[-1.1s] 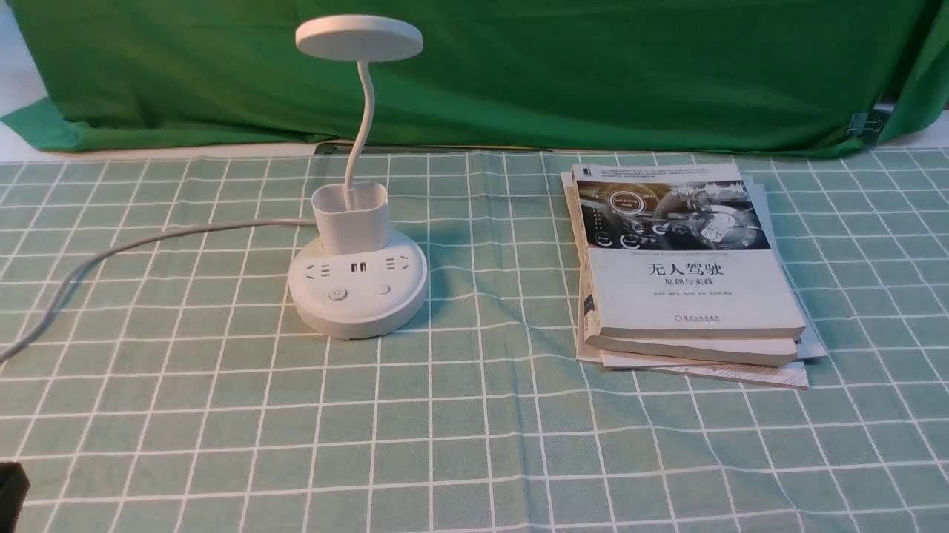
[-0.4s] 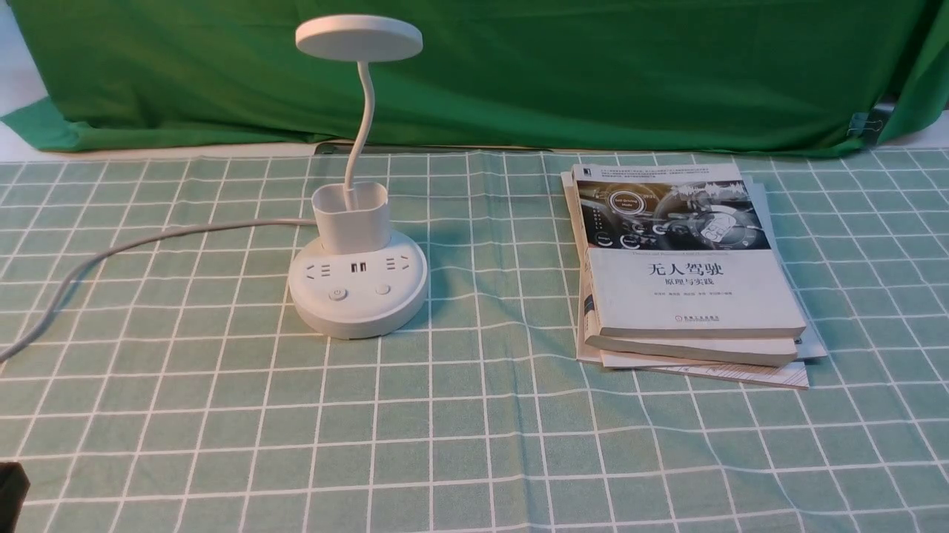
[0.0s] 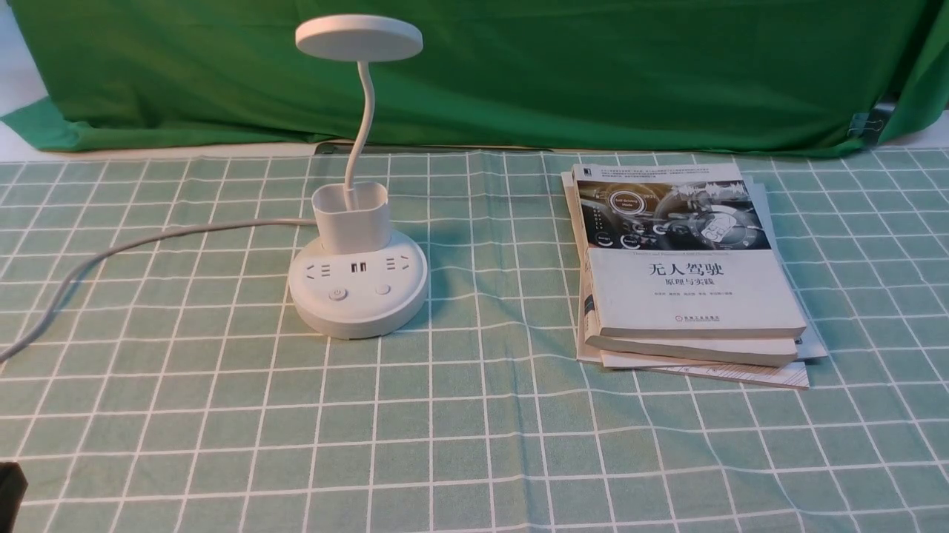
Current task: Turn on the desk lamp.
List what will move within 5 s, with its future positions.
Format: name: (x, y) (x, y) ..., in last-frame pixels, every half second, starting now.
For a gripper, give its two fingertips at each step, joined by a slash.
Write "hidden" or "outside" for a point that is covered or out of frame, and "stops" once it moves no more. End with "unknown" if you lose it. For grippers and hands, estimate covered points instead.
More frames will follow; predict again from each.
robot's left gripper: (20, 473)/(20, 473) outside outside outside (273, 331)/(274, 331) (395, 276)/(395, 276) (410, 279)/(411, 279) (411, 277)/(411, 277) (413, 278)/(413, 278) (413, 279)/(414, 279) (345, 315)/(345, 315)

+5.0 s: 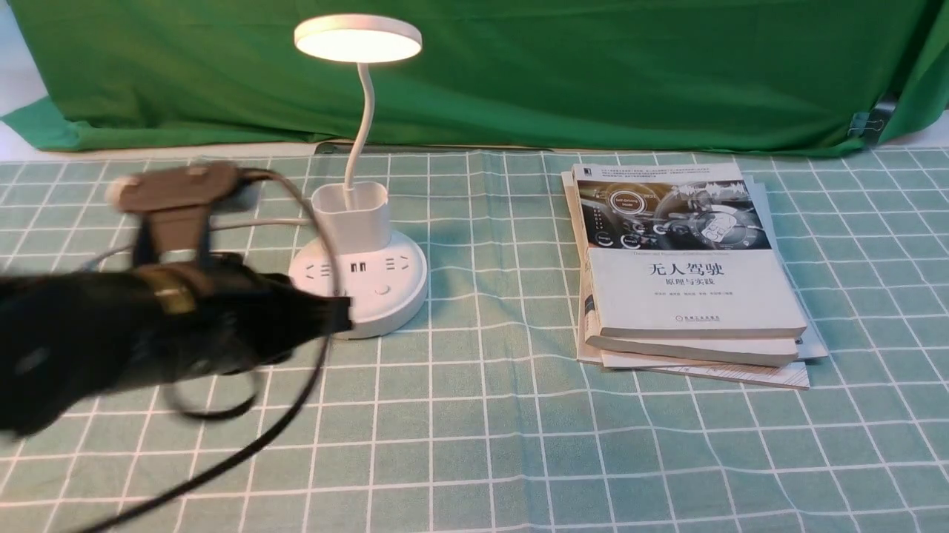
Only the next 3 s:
robot's left gripper: (335, 310)/(335, 310) (144, 263)/(144, 263) (136, 329)/(136, 329) outside (33, 477)/(33, 477) stops

